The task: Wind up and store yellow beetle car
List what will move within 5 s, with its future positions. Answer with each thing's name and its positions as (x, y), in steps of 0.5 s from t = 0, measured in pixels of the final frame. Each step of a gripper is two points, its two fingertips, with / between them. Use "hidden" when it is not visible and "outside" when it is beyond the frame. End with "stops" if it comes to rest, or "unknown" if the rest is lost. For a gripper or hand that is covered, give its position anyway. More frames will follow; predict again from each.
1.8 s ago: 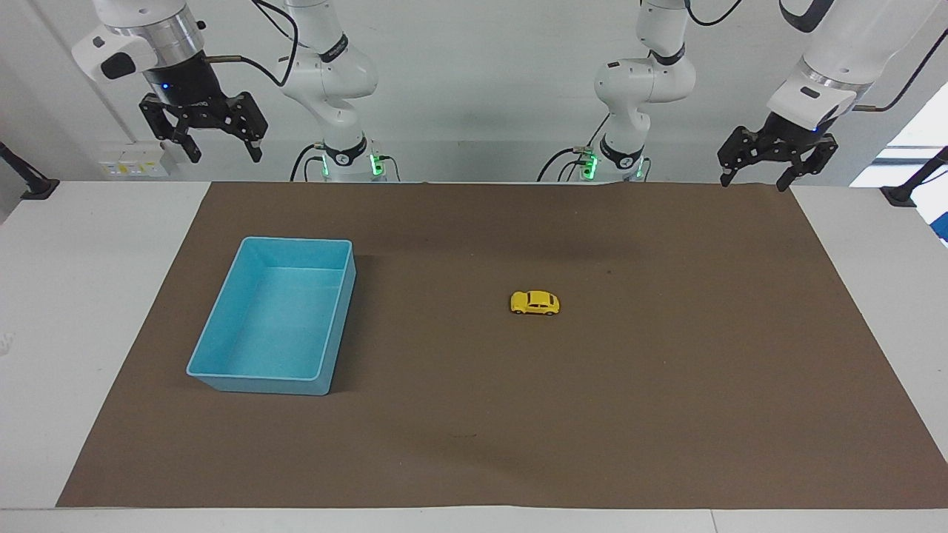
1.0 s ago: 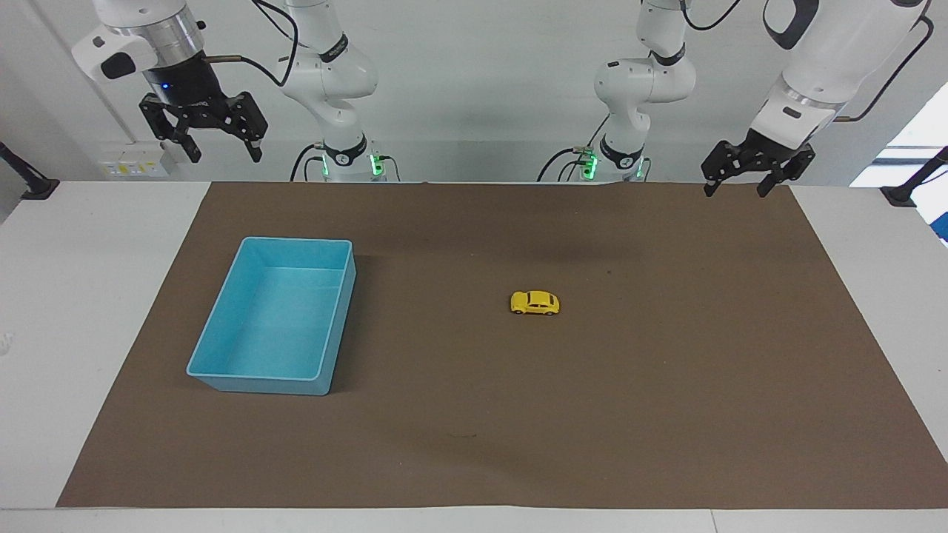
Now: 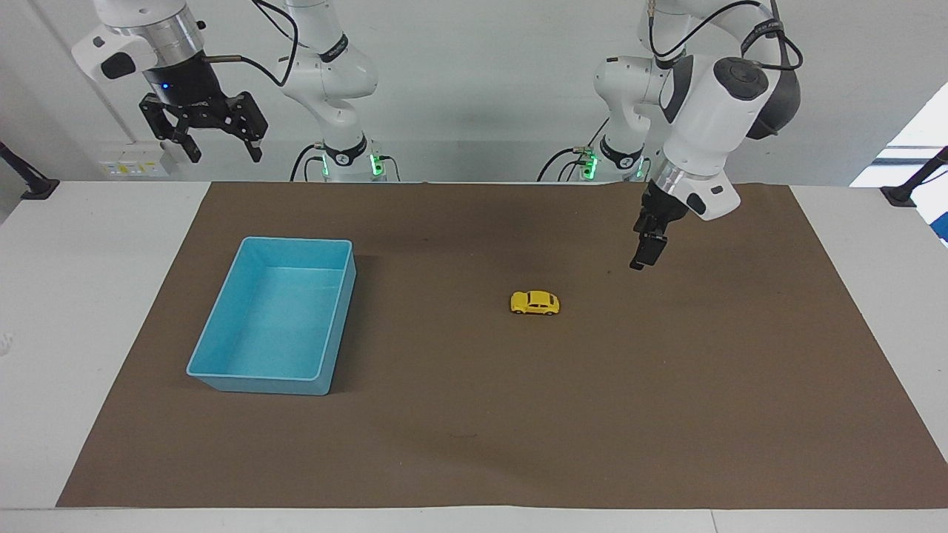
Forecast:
yellow toy beetle car: (535, 302) (535, 302) (535, 302) (535, 302) (535, 302) (535, 301) (559, 305) (584, 310) (574, 313) (511, 320) (405, 333)
robot's left gripper: (637, 266)/(639, 233) (585, 291)/(574, 257) (551, 301)/(539, 268) (540, 310)/(527, 277) (537, 314)/(526, 288) (536, 311)/(529, 294) (558, 316)/(551, 299) (587, 320)/(580, 303) (597, 323)/(587, 302) (611, 309)/(596, 273) (632, 302)/(622, 266)

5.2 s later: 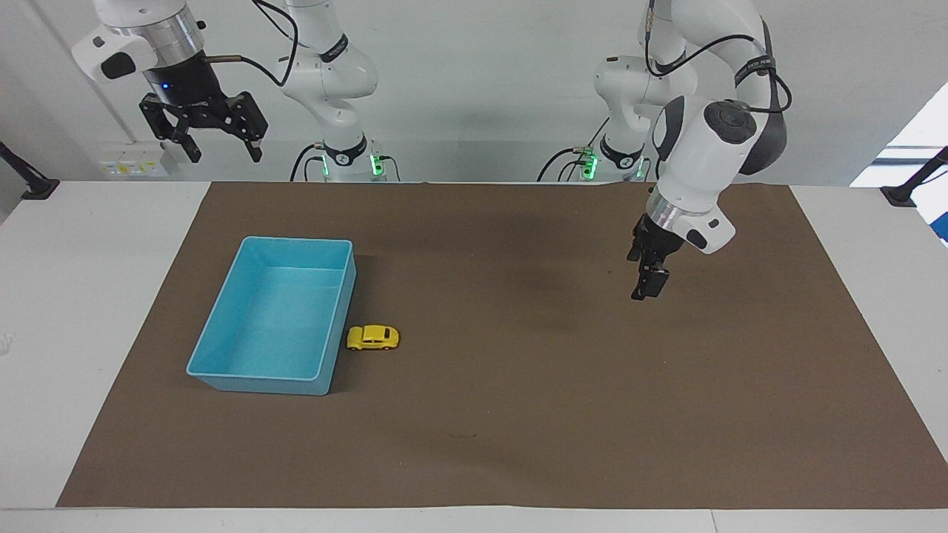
robot's left gripper: (638, 297)/(632, 262) (652, 282)/(665, 253) (674, 255)/(708, 241) (701, 229)/(746, 226) (718, 183)/(769, 182) (717, 179)/(767, 178) stops
robot's right gripper: (199, 158)/(256, 158) (199, 158)/(256, 158) (199, 158)/(256, 158) (198, 158)/(255, 158) (197, 158)/(254, 158) (198, 157)/(255, 156) (213, 175)/(269, 156) (242, 208)/(282, 175) (283, 258)/(307, 219) (330, 298)/(345, 257) (345, 319)/(353, 279)

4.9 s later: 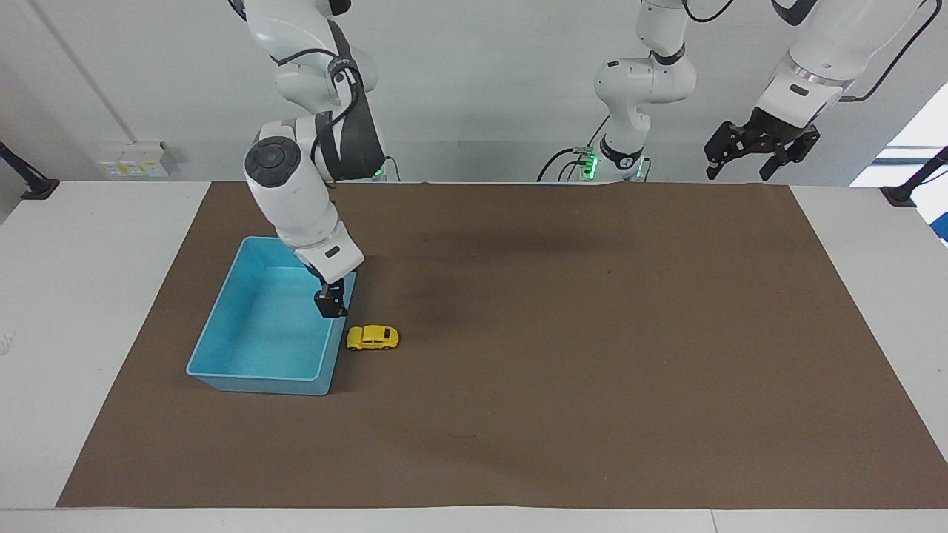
yellow toy beetle car: (372, 338) (372, 338) (372, 338) (372, 338) (372, 338) (382, 339) (372, 321) (331, 305) (287, 295) (285, 296) (288, 302)
robot's right gripper: (341, 313)/(350, 272) (355, 336)/(361, 297) (370, 356)/(375, 318) (371, 356)/(376, 320) (375, 350)/(378, 329) (386, 348)/(388, 330) (389, 338)/(392, 319) (333, 310)/(338, 291) (287, 304)/(291, 285) (288, 302)/(292, 284) (288, 311)/(292, 295)

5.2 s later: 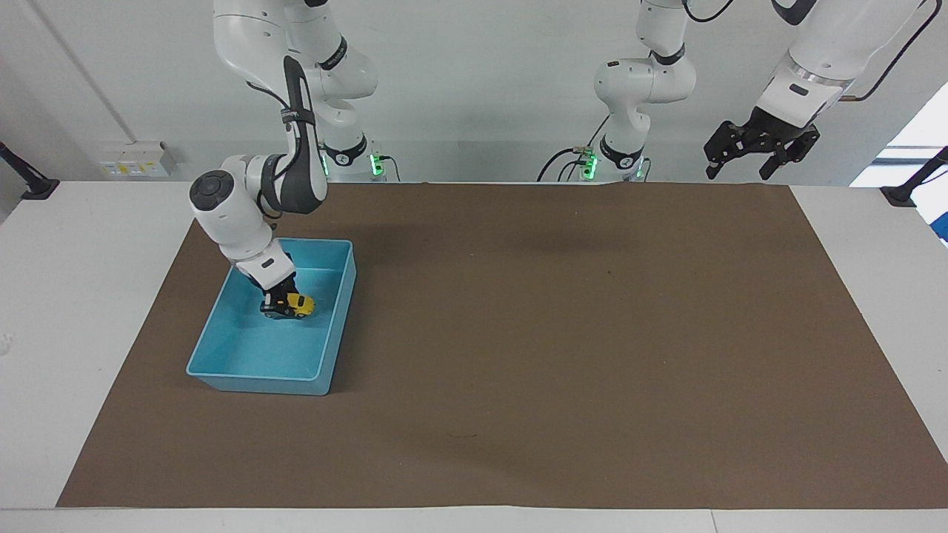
robot's right gripper: (290, 314)/(294, 297) (291, 317)/(295, 299) (287, 323)/(296, 289) (279, 322)/(288, 286) (261, 320)/(274, 282) (259, 321)/(276, 283) (264, 312)/(284, 273) (243, 280)/(274, 242) (242, 243)/(285, 211) (252, 226)/(302, 201) (243, 206)/(298, 191)

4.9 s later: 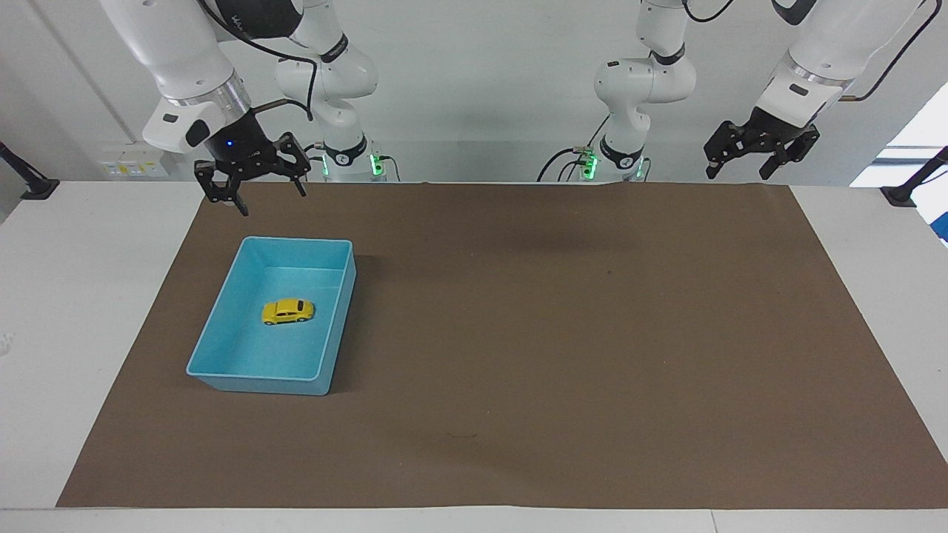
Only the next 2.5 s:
robot's right gripper: (247, 211)/(301, 194) (237, 190)/(292, 183) (241, 183)/(294, 182) (231, 181)/(285, 182) stops

